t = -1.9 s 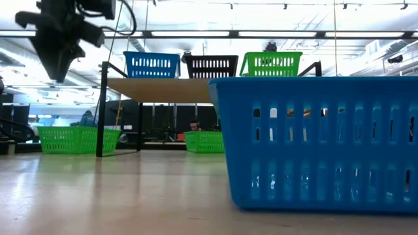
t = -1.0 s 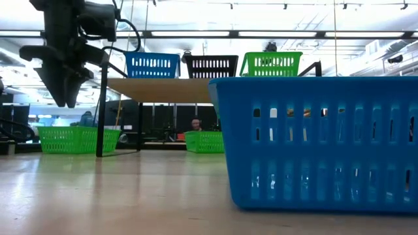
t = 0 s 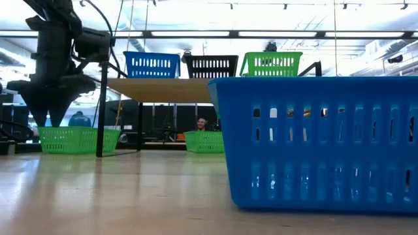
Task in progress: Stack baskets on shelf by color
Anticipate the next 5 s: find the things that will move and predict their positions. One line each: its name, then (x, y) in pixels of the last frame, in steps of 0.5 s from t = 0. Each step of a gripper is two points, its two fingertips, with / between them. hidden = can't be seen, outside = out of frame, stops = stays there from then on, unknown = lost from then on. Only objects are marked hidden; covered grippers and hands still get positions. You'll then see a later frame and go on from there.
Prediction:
green plastic basket: (78, 140) (78, 140) (78, 140) (80, 140) (90, 136) (105, 83) (133, 39) (160, 20) (178, 15) (194, 15) (211, 15)
robot's left gripper: (42, 127)/(56, 127) (59, 114)/(73, 115) (57, 118)/(71, 119) (59, 133)/(71, 135) (77, 125)/(78, 125) (100, 72)/(101, 72) (120, 32)/(121, 32) (148, 14)/(149, 14) (166, 8)/(166, 7) (183, 11)/(184, 11) (192, 8)/(193, 8)
robot's right gripper: outside outside outside outside outside outside outside outside outside outside/(241, 9) (223, 10)/(237, 21)

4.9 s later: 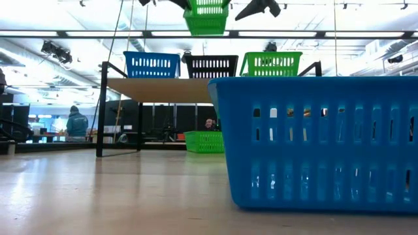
green plastic basket: (206, 15) (230, 15) (253, 16) (268, 23) (269, 37) (269, 46) (274, 52) (270, 46) (268, 46) (265, 46) (268, 55)
robot's left gripper: (189, 11)/(190, 10) (192, 7)/(197, 3) outside outside outside outside stops
robot's right gripper: (224, 6)/(237, 17) (230, 21)/(235, 24) (260, 30)/(261, 30) (288, 33)/(289, 33) (288, 49)/(288, 49) (287, 51)/(290, 51) (283, 50)/(294, 52) (289, 51)/(290, 51) (288, 51)/(289, 51) (285, 52)/(286, 52) (287, 60)/(290, 61)

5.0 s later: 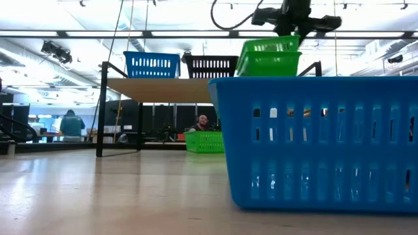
green plastic basket: (268, 55) (275, 60) (279, 63) (279, 63) (279, 63) (279, 63) (279, 63) hidden (279, 63) stops
blue plastic basket: (328, 143) (328, 143) (328, 143) (328, 143) (328, 143) (328, 143) (328, 143) (328, 143) (318, 133) (271, 51) (219, 20)
robot's left gripper: outside outside outside outside outside outside outside (301, 91)/(337, 28) (285, 123)/(287, 120) outside outside
robot's right gripper: (287, 60)/(290, 61) (294, 60)/(306, 60) (288, 28)/(296, 34) outside outside outside outside outside outside outside outside

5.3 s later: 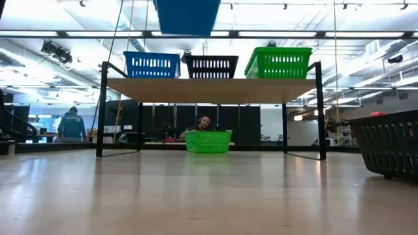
blue plastic basket: (187, 12) (168, 15) (159, 26) (156, 42) (155, 51) (154, 55) (153, 60) stops
black plastic basket: (393, 145) (393, 145) (393, 145) (393, 145) (393, 145) (393, 145) (393, 145) (393, 145) (392, 143) (372, 88) (265, 21)
robot's left gripper: outside outside (140, 22)/(140, 22) (151, 41)/(150, 41) (151, 42)/(150, 42) outside outside outside outside outside outside

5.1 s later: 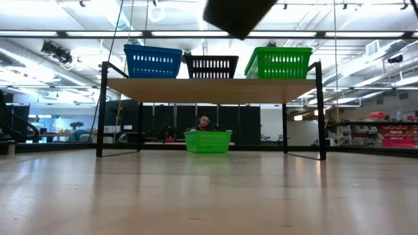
black plastic basket: (240, 11) (222, 24) (217, 35) (217, 44) (215, 54) (215, 56) (215, 57) (215, 61) stops
robot's left gripper: outside outside outside outside outside outside outside outside outside outside (127, 4)/(133, 2)
robot's right gripper: outside (216, 26)/(216, 26) (212, 30)/(212, 30) (215, 43)/(216, 45) (218, 36)/(219, 40) outside/(237, 9) outside outside/(229, 1) (229, 20)/(233, 27) (231, 65)/(236, 71) (221, 96)/(227, 100)

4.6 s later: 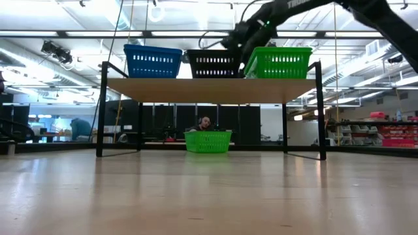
green plastic basket: (208, 142) (208, 142) (208, 142) (208, 142) (209, 141) (213, 138) hidden (231, 55) (245, 38) (254, 26) (266, 29)
robot's left gripper: outside (127, 4)/(134, 1) (132, 2)/outside (134, 2)/outside (134, 2)/outside (134, 2)/outside (135, 2)/outside (135, 2)/outside (134, 2)/outside outside (166, 7)/(171, 3)
robot's right gripper: (228, 72)/(233, 78) (220, 102)/(226, 107) (218, 120)/(225, 123) (219, 127)/(225, 131) (218, 132)/(225, 135) (220, 131)/(220, 131) (211, 93)/(212, 93) (222, 70)/(223, 70) (246, 46)/(247, 47) (261, 35)/(261, 35) (277, 38)/(277, 38)

